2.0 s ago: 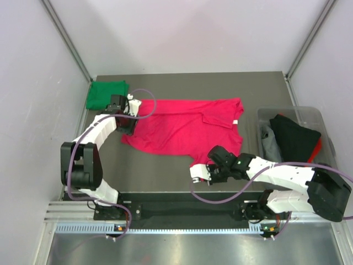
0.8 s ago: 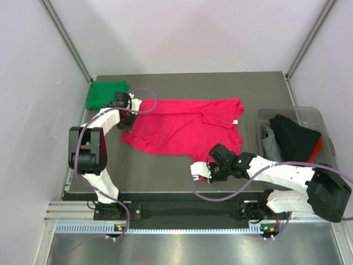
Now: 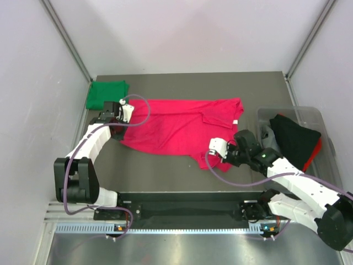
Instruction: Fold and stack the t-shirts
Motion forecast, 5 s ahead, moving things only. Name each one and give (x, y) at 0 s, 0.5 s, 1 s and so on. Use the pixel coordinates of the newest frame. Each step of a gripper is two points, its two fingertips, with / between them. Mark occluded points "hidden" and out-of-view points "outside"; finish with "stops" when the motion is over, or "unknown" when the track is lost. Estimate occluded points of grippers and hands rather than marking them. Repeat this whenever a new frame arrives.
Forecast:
pink-red t-shirt: (188, 129) (186, 125) (186, 123) (185, 121) (185, 119) stops
robot's left gripper: (120, 138)/(120, 138) (119, 146)/(119, 146) (120, 141)/(120, 141) (125, 123)/(125, 123) (123, 116)/(123, 116) (122, 113)/(122, 113) (124, 108)/(124, 108) (119, 109)/(123, 110) (125, 122)/(128, 123) (128, 127)/(131, 127) (128, 126)/(131, 127)
robot's right gripper: (225, 157)/(225, 157) (233, 135)/(233, 135) (233, 124)/(233, 124) (227, 109)/(227, 109) (223, 99)/(223, 99) (224, 95)/(224, 95) (221, 93)/(221, 93) (223, 95)/(227, 91) (230, 125)/(234, 121) (236, 133)/(240, 129) (235, 137)/(238, 133)

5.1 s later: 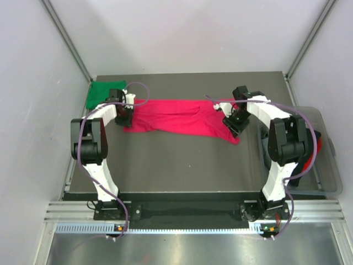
robot's left gripper: (128, 126)/(131, 127) (128, 126)/(131, 127) (126, 125)/(130, 126) (122, 124)/(126, 125) (120, 124)/(124, 125) (123, 130)/(127, 133) (124, 130)/(127, 134) (125, 132)/(125, 132) (120, 130)/(120, 130) (119, 128)/(119, 128) (118, 134)/(118, 134)
robot's right gripper: (235, 137)/(238, 133) (234, 140)/(237, 136) (236, 142)/(236, 142) (241, 141)/(241, 141) (241, 141)/(241, 141) (241, 141)/(241, 141) (241, 141)/(241, 141) (242, 138)/(242, 138) (246, 133)/(246, 133) (242, 131)/(244, 129) (232, 128)/(234, 125)

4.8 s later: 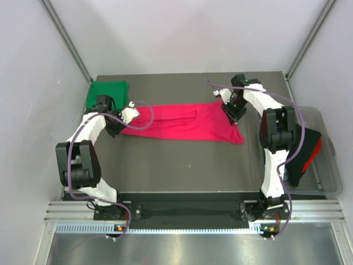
pink-red t-shirt: (188, 122) (189, 125) (189, 127) (188, 128) (187, 122) (181, 127) stops
robot's left gripper: (119, 133)/(119, 133) (117, 140)/(117, 140) (118, 146)/(118, 146) (136, 162)/(136, 162) (154, 180)/(154, 180) (170, 179)/(171, 181) (162, 141)/(164, 144) (137, 145)/(142, 147) (134, 145)/(139, 146) stops
robot's right gripper: (232, 125)/(235, 123) (232, 127)/(235, 124) (234, 124)/(234, 124) (228, 115)/(228, 115) (218, 93)/(218, 93) (206, 88)/(212, 82) (225, 67)/(235, 61) (224, 97)/(231, 97) (220, 94)/(227, 94) (226, 89)/(226, 89) (229, 90)/(235, 90)

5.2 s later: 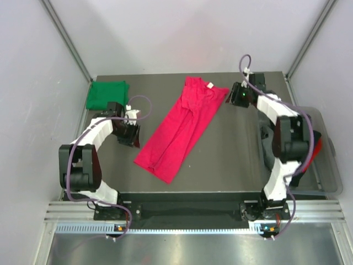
pink-red t-shirt: (181, 128) (181, 128) (181, 128) (181, 128) (183, 125) (187, 118) (191, 114) (192, 111) stops
robot's left gripper: (134, 146)/(140, 147) (133, 151)/(139, 151) (134, 158)/(139, 158) (137, 160)/(138, 160) (138, 159)/(138, 159) (138, 131)/(138, 131) (158, 114)/(158, 114) (167, 102)/(167, 102) (170, 101)/(170, 101) (161, 96)/(169, 99) (148, 115)/(155, 115)
robot's right gripper: (225, 103)/(232, 105) (186, 144)/(191, 146) (172, 171)/(179, 173) (165, 180)/(170, 181) (172, 176)/(172, 176) (181, 149)/(181, 149) (191, 137)/(191, 137) (202, 127)/(202, 127) (206, 122)/(206, 122) (206, 120)/(214, 123) (197, 134)/(204, 138)

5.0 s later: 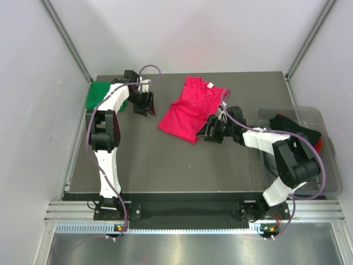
pink-red t-shirt: (193, 109) (193, 109) (193, 109) (193, 109) (194, 110) (198, 108) (203, 116) (203, 115) (203, 112) (203, 109) (203, 107)
robot's left gripper: (148, 116)/(156, 115) (155, 124)/(161, 122) (157, 125)/(162, 124) (158, 127)/(161, 126) (163, 130)/(163, 130) (173, 123)/(173, 123) (176, 133)/(176, 133) (182, 119)/(182, 119) (180, 104)/(180, 104) (181, 91)/(181, 91) (169, 85)/(181, 88)
robot's right gripper: (196, 135)/(203, 139) (189, 142)/(197, 146) (189, 141)/(195, 144) (191, 141)/(194, 143) (195, 142)/(195, 142) (212, 132)/(212, 132) (220, 137)/(220, 137) (223, 130)/(223, 130) (219, 107)/(219, 107) (219, 96)/(219, 96) (219, 92)/(223, 93)

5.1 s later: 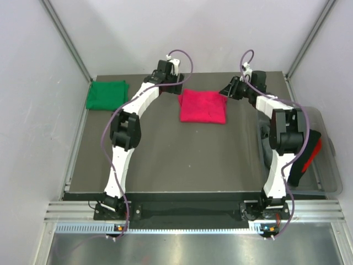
pink-red t-shirt: (203, 107) (203, 107) (203, 107) (198, 107) (178, 108) (155, 104) (135, 99) (130, 94) (122, 93) (113, 91) (108, 88)
robot's left gripper: (168, 88)/(180, 91) (168, 102)/(178, 99) (184, 108)/(188, 105) (189, 111)/(190, 111) (162, 111)/(162, 111) (132, 104)/(132, 104) (120, 88)/(121, 88) (113, 85)/(114, 85) (105, 85)/(106, 85) (99, 82)/(99, 82) (93, 78)/(95, 79)
robot's right gripper: (219, 93)/(222, 94) (215, 99)/(219, 100) (215, 104)/(218, 105) (218, 107)/(221, 108) (234, 116)/(239, 113) (239, 126)/(245, 123) (239, 126)/(245, 123) (243, 125)/(249, 122) stops

